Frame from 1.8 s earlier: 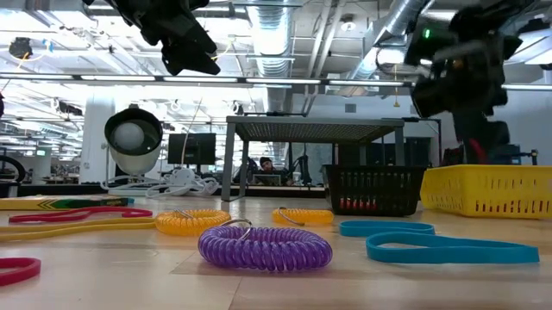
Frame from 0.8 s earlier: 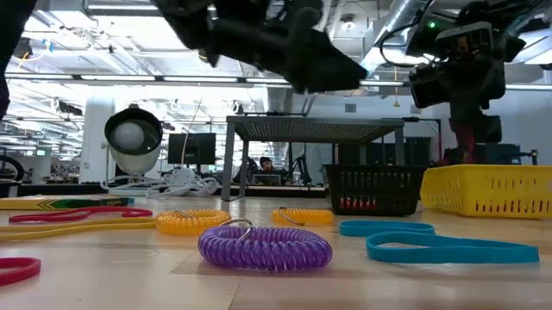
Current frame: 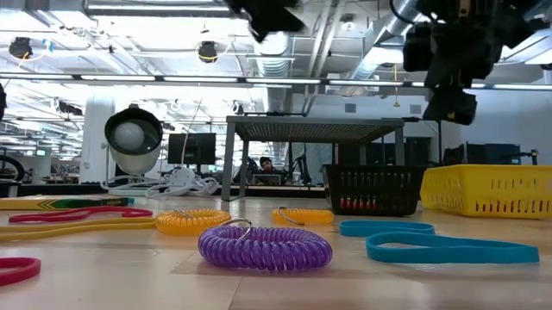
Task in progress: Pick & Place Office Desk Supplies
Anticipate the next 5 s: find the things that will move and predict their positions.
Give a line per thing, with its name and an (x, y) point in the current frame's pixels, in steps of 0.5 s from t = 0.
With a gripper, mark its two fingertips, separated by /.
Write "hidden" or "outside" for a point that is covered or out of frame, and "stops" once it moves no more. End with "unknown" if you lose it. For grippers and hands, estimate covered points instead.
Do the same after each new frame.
blue rubber band: (386, 229) (386, 229) (386, 229) (387, 229) (387, 229) (400, 232) (403, 232) (403, 232) (403, 232) (406, 232) (417, 232)
robot's left gripper: (299, 27)/(293, 4) (205, 57)/(196, 32) (203, 70)/(194, 51) (209, 65)/(199, 51) (209, 64)/(200, 50) (208, 64)/(199, 49) (208, 64)/(199, 49) (208, 64)/(199, 49) stops
robot's right gripper: (427, 90)/(427, 119) (423, 69)/(414, 86) (442, 110)/(423, 135) (427, 202)/(410, 211) (395, 222)/(386, 222) (427, 261)/(409, 255) (410, 201)/(396, 205) (413, 207)/(390, 211) (414, 233)/(392, 232) (401, 248)/(390, 242) (398, 246)/(398, 246)

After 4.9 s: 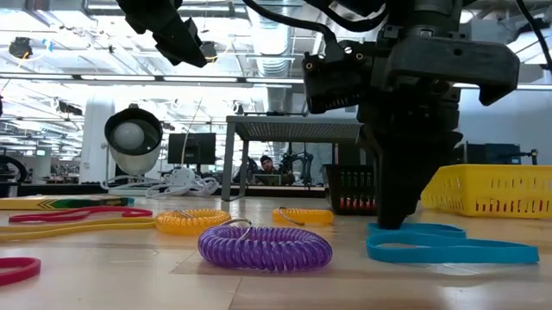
blue rubber band: (417, 232) (413, 220) (409, 159) (417, 95) (465, 126) (476, 153) (477, 168) (475, 172) (473, 170) (463, 180) hidden
robot's left gripper: (204, 64)/(194, 50) (204, 64)/(194, 50) (204, 64)/(195, 49) (205, 64)/(195, 49) (206, 62)/(196, 48) (213, 57)/(204, 42) (219, 50)/(211, 34) (222, 45)/(214, 29) (230, 47)/(223, 31) (235, 46)/(229, 29) (263, 87)/(251, 71)
robot's right gripper: (398, 246)/(397, 246) (402, 226)/(402, 226) (377, 124)/(377, 124) (412, 87)/(412, 87) (455, 115)/(455, 115) (471, 150)/(471, 150) (471, 170)/(472, 172) (468, 170)/(476, 175) (457, 160)/(464, 168) (451, 149)/(457, 159) (420, 114)/(424, 128)

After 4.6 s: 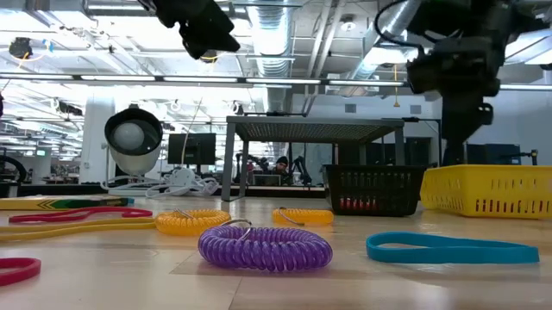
orange coil keychain: (303, 216) (303, 216) (303, 216) (303, 216) (301, 216) (294, 214) (289, 176) (303, 121) (337, 119) (353, 132) (356, 131)
robot's left gripper: (238, 49)/(232, 32) (267, 96)/(254, 81) (286, 139)/(267, 132) (300, 188)/(278, 187) (292, 212)/(273, 220) (288, 215)/(281, 218) (272, 208)/(271, 209) (300, 73)/(300, 73) (335, 104)/(335, 104) (350, 115)/(350, 115) (351, 115)/(351, 114)
robot's right gripper: (442, 141)/(448, 152) (420, 112)/(424, 126) (416, 108)/(418, 122) (413, 104)/(415, 119) (411, 102)/(412, 117) (410, 101)/(410, 115) (410, 101)/(410, 115) (410, 101)/(410, 115) (407, 98)/(407, 113) (406, 98)/(406, 112) (403, 94)/(402, 109)

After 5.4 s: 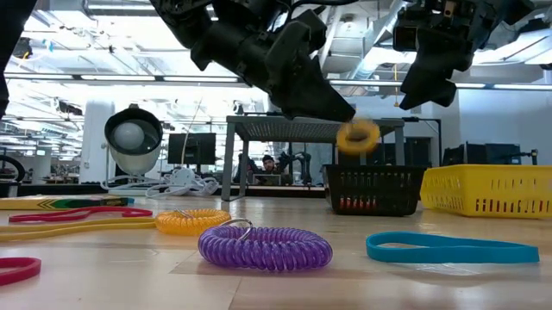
orange coil keychain: (358, 137) (363, 173) (367, 201) stops
orange coil keychain: (193, 222) (193, 222) (193, 222) (193, 222) (193, 222) (193, 222) (219, 169) (251, 104) (279, 52) (287, 55) (291, 54)
robot's left gripper: (350, 116)/(351, 113) (330, 107)/(332, 91) (235, 63)/(218, 43) (211, 182)/(188, 179) (215, 199)/(191, 197) (213, 212)/(194, 211) (210, 222)/(203, 222) (226, 155)/(225, 155) (274, 57)/(274, 57) (280, 57)/(280, 57) (281, 56)/(281, 55)
robot's right gripper: (403, 94)/(403, 109) (403, 94)/(403, 109) (400, 91)/(400, 106) (395, 60)/(393, 81) (389, 34)/(385, 60) (381, 56)/(378, 80) (378, 50)/(375, 74) (364, 21)/(360, 49) (314, 13)/(312, 42) (293, 35)/(294, 63) (294, 52)/(294, 54)

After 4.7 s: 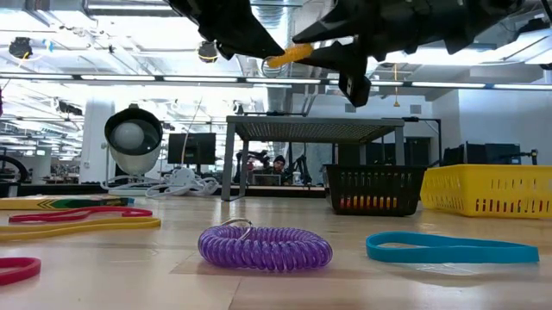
orange coil keychain: (289, 56) (292, 53) (317, 92) (342, 130) (363, 163) (368, 172) (373, 178) (376, 171) (378, 164) (379, 168) (379, 187)
robot's left gripper: (281, 57)/(281, 57) (284, 52)/(284, 50) (284, 48)/(286, 40) (260, 43)/(260, 24) (259, 45)/(258, 27) (256, 48)/(256, 31) (256, 49)/(255, 32) stops
robot's right gripper: (293, 44)/(294, 60) (295, 53)/(295, 53) (303, 33)/(303, 33) (347, 104)/(347, 104) (363, 175)/(364, 176) (362, 180)/(364, 182) (364, 174)/(367, 181) (358, 168)/(365, 181) (366, 148)/(368, 158) (359, 139)/(361, 149) (356, 137)/(357, 147)

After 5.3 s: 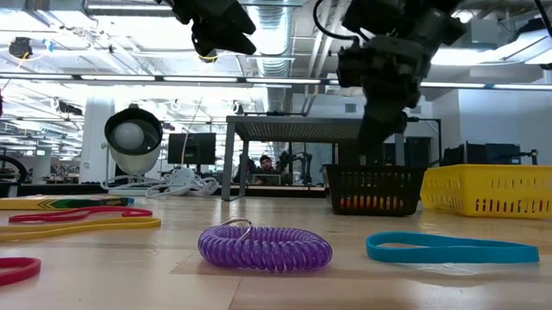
purple coil keychain: (265, 247) (265, 247) (265, 247) (270, 246) (276, 245) (276, 245) (301, 232) (274, 73) (261, 33) (256, 27) (258, 17)
robot's left gripper: (254, 51)/(253, 33) (250, 41)/(244, 16) (253, 96)/(222, 72) (250, 99)/(194, 95) (276, 212)/(208, 233) (261, 232)/(210, 250) (258, 235)/(255, 236) (248, 68)/(248, 68) (247, 15)/(247, 15) (244, 18)/(244, 18) (246, 3)/(246, 2)
robot's right gripper: (358, 147)/(360, 154) (363, 95)/(359, 114) (346, 74)/(344, 91) (348, 71)/(346, 86) (360, 58)/(356, 74) (366, 54)/(362, 71) (366, 54)/(362, 71) (365, 52)/(360, 70) (328, 26)/(322, 37) (306, 18)/(301, 27) (294, 4)/(292, 17)

